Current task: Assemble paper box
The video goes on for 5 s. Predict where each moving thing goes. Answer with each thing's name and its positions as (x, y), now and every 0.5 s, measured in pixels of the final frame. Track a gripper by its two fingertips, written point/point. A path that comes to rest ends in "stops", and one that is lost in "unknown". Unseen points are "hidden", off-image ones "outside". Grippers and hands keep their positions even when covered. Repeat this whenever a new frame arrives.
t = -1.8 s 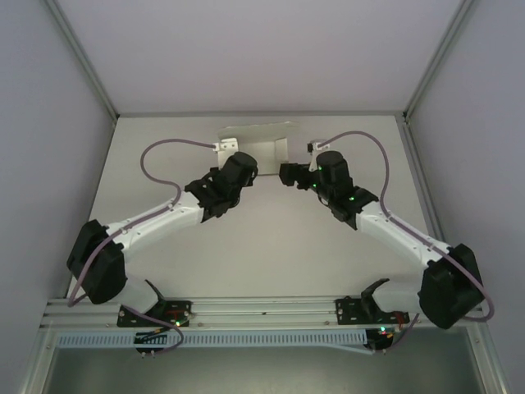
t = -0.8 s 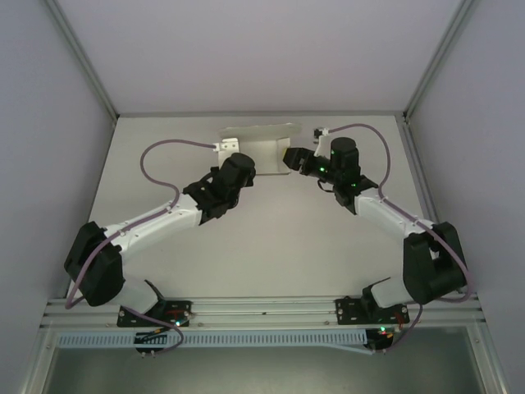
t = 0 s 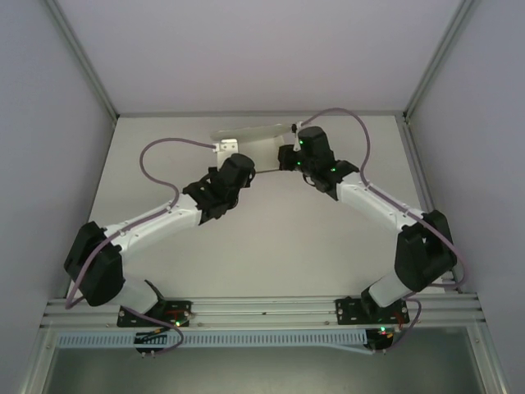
white paper box: (257, 149) (266, 157) (275, 165) (288, 157) (288, 153) (280, 154) (272, 154) (264, 148) (264, 154) (266, 155) (267, 157)
robot's left gripper: (235, 160)/(235, 160) (238, 163)/(238, 163) (257, 145)/(257, 145) (228, 151)/(254, 149) (223, 162)/(248, 160) (248, 160)/(266, 160) (253, 159)/(259, 158) (246, 156)/(251, 154) (246, 160)/(251, 159) (248, 161)/(252, 160) (247, 164)/(252, 163)
robot's right gripper: (281, 150)/(282, 150) (287, 149)/(289, 149) (305, 169)/(306, 169) (312, 164)/(313, 164) (299, 156)/(300, 156) (291, 160)/(292, 160) (291, 156)/(292, 156) (289, 145)/(291, 145) (286, 154)/(289, 154) (285, 155)/(295, 155) (287, 162)/(295, 162)

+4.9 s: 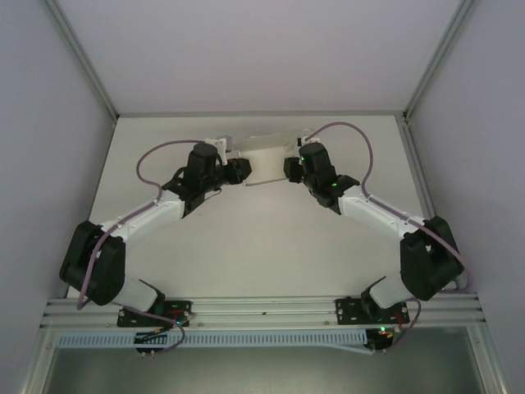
white paper box: (266, 157) (272, 159) (277, 160) (274, 164) (270, 182) (272, 187) (273, 193) (271, 191) (266, 186) stops
robot's left gripper: (248, 163)/(253, 163) (253, 164)/(257, 164) (258, 158)/(262, 158) (251, 162)/(255, 161) (248, 192)/(253, 191) (231, 201)/(252, 197) (229, 170)/(254, 175) (234, 167)/(253, 177) (240, 169)/(249, 175) (240, 167)/(251, 173) (247, 171)/(247, 171)
robot's right gripper: (287, 160)/(296, 160) (291, 173)/(304, 174) (291, 163)/(310, 165) (300, 181)/(323, 184) (314, 190)/(339, 197) (306, 187)/(331, 193) (297, 170)/(323, 168) (290, 178)/(302, 175) (294, 179)/(294, 179) stops

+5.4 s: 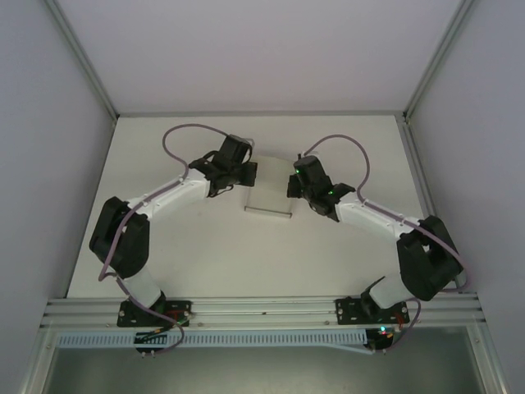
white paper box: (271, 186) (270, 194) (271, 199) (267, 204) stops
robot's left gripper: (253, 171)/(253, 171) (250, 187)/(250, 187) (253, 192)/(253, 192) (249, 215)/(257, 217) (222, 195)/(250, 196) (225, 195)/(250, 190) (242, 200)/(252, 197) (244, 202)/(251, 199) (244, 199)/(249, 197) stops
robot's right gripper: (293, 178)/(294, 178) (290, 186)/(290, 186) (291, 196)/(291, 196) (288, 208)/(289, 208) (290, 209)/(290, 209) (286, 207)/(286, 207) (286, 215)/(289, 214) (290, 229)/(317, 225) (292, 193)/(316, 197) (280, 202)/(290, 203) (283, 199)/(284, 199)

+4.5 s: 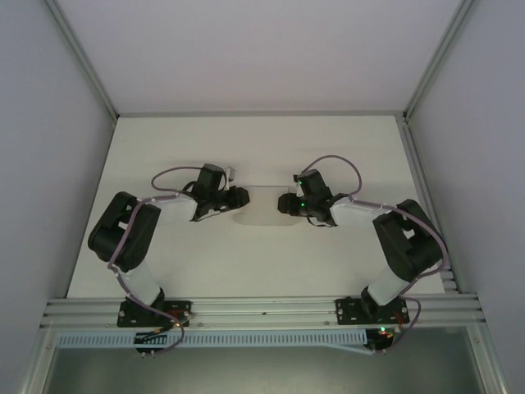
white paper box: (266, 205) (263, 204) (261, 204) (260, 204) (261, 199) (269, 197) (278, 195) (279, 194) (280, 195) (275, 203) (271, 210)
robot's left gripper: (245, 199)/(250, 197) (245, 196)/(248, 195) (241, 197)/(242, 196) (240, 199)/(240, 199) (231, 198)/(241, 193) (255, 174)/(272, 204) (251, 184)/(261, 216) (259, 186)/(264, 208) (265, 193)/(267, 205) (253, 207)/(257, 218) (253, 213)/(257, 223)
robot's right gripper: (280, 202)/(289, 203) (283, 199)/(284, 199) (277, 190)/(295, 194) (273, 192)/(286, 199) (271, 193)/(276, 197) (287, 183)/(292, 189) (291, 186)/(294, 196) (292, 186)/(296, 196) (287, 181)/(295, 206) (320, 153)/(334, 165) (280, 190)/(292, 176)

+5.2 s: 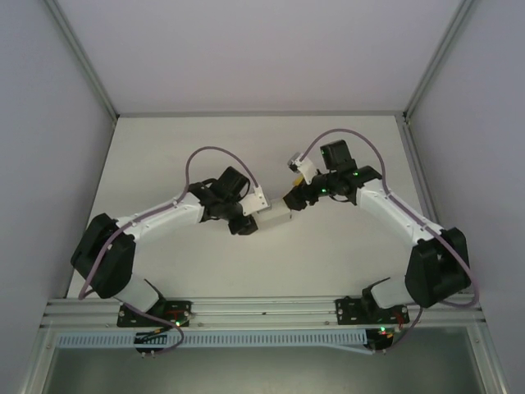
white paper box: (269, 213) (268, 213) (267, 213) (264, 213) (262, 213) stops
robot's left gripper: (253, 216)/(257, 225) (253, 217)/(257, 226) (252, 213)/(257, 222) (251, 214)/(256, 223) (250, 211)/(254, 219) (248, 200)/(258, 217) (239, 184)/(258, 206) (222, 189)/(244, 201) (232, 209)/(235, 210) (234, 207)/(234, 207) (236, 206)/(236, 206)
robot's right gripper: (282, 197)/(292, 184) (285, 199)/(290, 191) (286, 193)/(286, 193) (283, 196)/(283, 196) (284, 196)/(284, 196) (283, 199)/(283, 199) (282, 202)/(282, 202) (280, 202)/(281, 202) stops

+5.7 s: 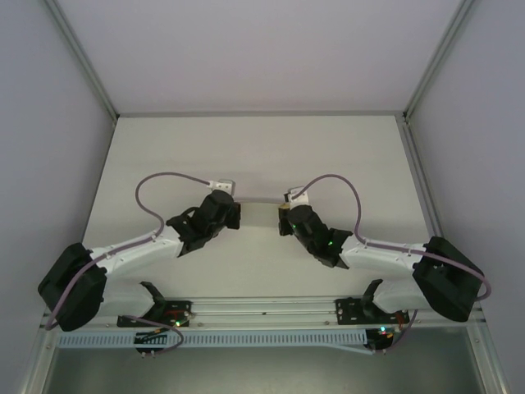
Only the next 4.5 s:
white paper box: (260, 213) (263, 212) (266, 212) (267, 212) (265, 212) (264, 212) (263, 211) (263, 209) (265, 207) (267, 205)
robot's left gripper: (238, 206)/(238, 206) (238, 203)/(238, 203) (243, 202)/(243, 202) (240, 207)/(250, 209) (221, 200)/(248, 202) (231, 200)/(247, 198) (241, 202)/(242, 202) (242, 201)/(243, 201) (244, 200)/(249, 201) (246, 198)/(250, 199)
robot's right gripper: (281, 207)/(282, 206) (275, 207)/(302, 202) (285, 192)/(301, 194) (286, 201)/(293, 203) (285, 201)/(292, 203) (285, 201)/(292, 203) (284, 202)/(288, 202) (284, 202)/(288, 202) (290, 202)/(292, 201) (290, 199)/(292, 198)

